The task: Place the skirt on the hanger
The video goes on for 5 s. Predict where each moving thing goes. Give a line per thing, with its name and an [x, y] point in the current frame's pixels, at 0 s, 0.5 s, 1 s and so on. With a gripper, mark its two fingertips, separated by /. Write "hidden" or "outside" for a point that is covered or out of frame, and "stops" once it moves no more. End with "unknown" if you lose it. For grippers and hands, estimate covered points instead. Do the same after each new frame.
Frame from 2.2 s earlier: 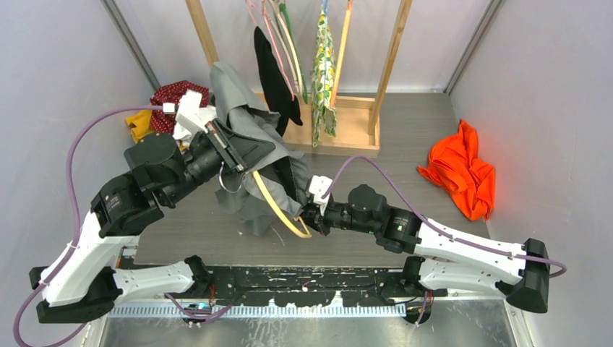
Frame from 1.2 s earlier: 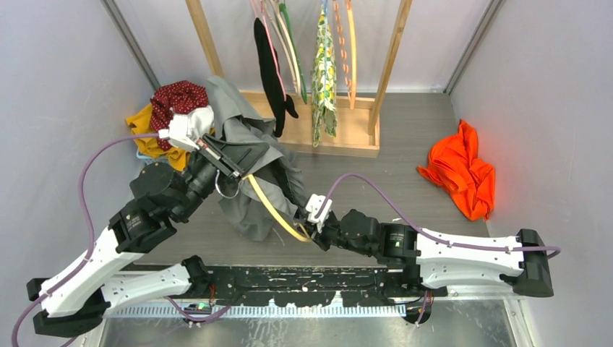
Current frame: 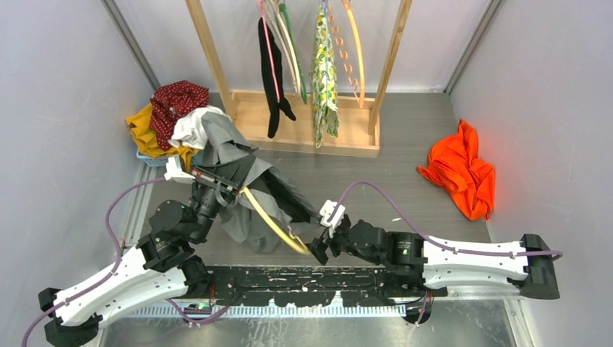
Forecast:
gray skirt: [251, 187] [241, 190] [238, 190] [240, 187] [242, 185] [244, 182] [247, 179] [249, 176] [251, 173] [253, 170] [256, 168]
yellow hanger: [252, 200] [241, 206] [237, 208] [238, 207] [240, 206] [242, 204] [244, 203] [245, 202] [247, 200] stops
robot's left gripper: [253, 154]/[253, 153] [239, 153]/[239, 151] [254, 169]/[255, 168] [257, 165]/[258, 164] [269, 165]/[269, 163] [274, 153]/[274, 152] [258, 152]/[258, 151] [255, 153]/[256, 152] [257, 153]/[258, 153] [265, 154]/[265, 153] [264, 154]/[265, 154]
robot's right gripper: [304, 245]/[319, 221] [304, 219]/[322, 199] [287, 221]/[300, 204] [283, 232]/[287, 228] [290, 223]/[290, 222] [296, 229]/[296, 229] [297, 227]/[297, 227] [296, 235]/[296, 235] [298, 240]/[298, 240] [295, 245]/[295, 245] [293, 248]/[293, 247]

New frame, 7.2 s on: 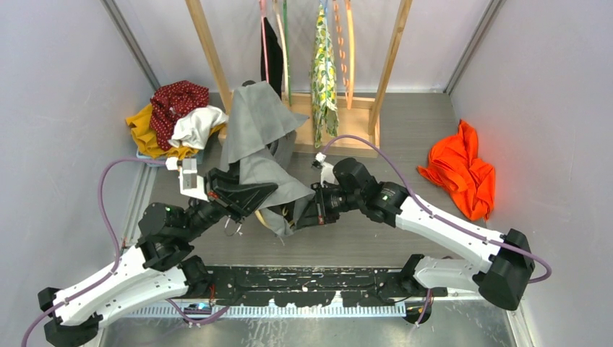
gray skirt: [265, 155] [267, 158] [268, 160] [270, 163] [272, 165] [273, 168] [275, 170] [276, 173] [278, 175] [280, 178] [281, 180]
yellow hanger: [259, 192] [261, 193] [263, 195] [265, 196] [268, 197] [270, 199] [272, 200] [274, 202] [276, 203] [279, 204] [281, 206]
robot's left gripper: [276, 177]/[277, 180] [260, 184]/[261, 185] [263, 192]/[266, 191] [256, 202]/[259, 201] [267, 188]/[269, 186] [269, 187]/[272, 186] [273, 186]/[276, 185] [272, 184]/[275, 183] [251, 196]/[272, 192] [234, 202]/[258, 194] [222, 200]/[249, 190]
robot's right gripper: [298, 226]/[298, 226] [312, 235]/[312, 234] [328, 232]/[336, 229] [314, 217]/[321, 213] [281, 234]/[288, 228] [275, 229]/[285, 221] [268, 236]/[276, 227] [270, 230]/[272, 229] [282, 236]/[284, 234] [287, 242]/[288, 240] [289, 235]/[290, 234]

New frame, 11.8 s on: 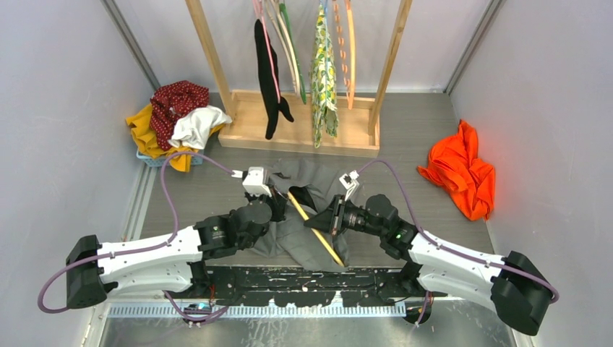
gray skirt: [303, 214] [304, 213] [305, 211] [306, 210] [306, 209] [307, 208] [308, 207] [309, 206] stops
yellow hanger: [311, 225] [311, 224] [311, 222] [311, 221] [312, 219] [312, 218] [312, 216] [312, 215] stops
robot's left gripper: [285, 194]/[286, 194] [283, 193]/[284, 193] [295, 195]/[295, 195] [305, 194]/[306, 194] [310, 209]/[310, 209] [316, 248]/[316, 249] [299, 249]/[303, 251] [293, 238]/[306, 242] [295, 236]/[310, 240] [303, 230]/[304, 230] [302, 228]/[303, 228]
robot's right gripper: [304, 223]/[305, 222] [305, 224]/[306, 224] [302, 226]/[303, 225] [309, 220]/[310, 219] [308, 220]/[309, 219] [308, 209]/[309, 208] [306, 204]/[307, 203] [304, 203]/[305, 202] [304, 203]/[305, 201] [303, 201]/[304, 200] [304, 197]/[305, 196]

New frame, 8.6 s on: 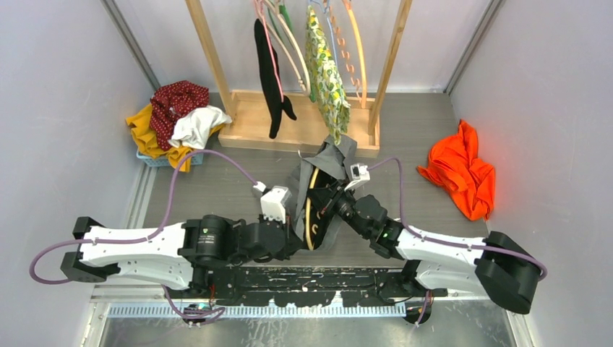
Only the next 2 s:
yellow hanger: [312, 199] [318, 198] [325, 197] stops
robot's left gripper: [302, 244]/[302, 244] [341, 239]/[343, 240] [345, 252]/[357, 258] [321, 249]/[329, 254] [287, 256]/[300, 262]
robot's right gripper: [308, 188]/[310, 188] [314, 193]/[315, 193] [320, 200]/[321, 200] stops

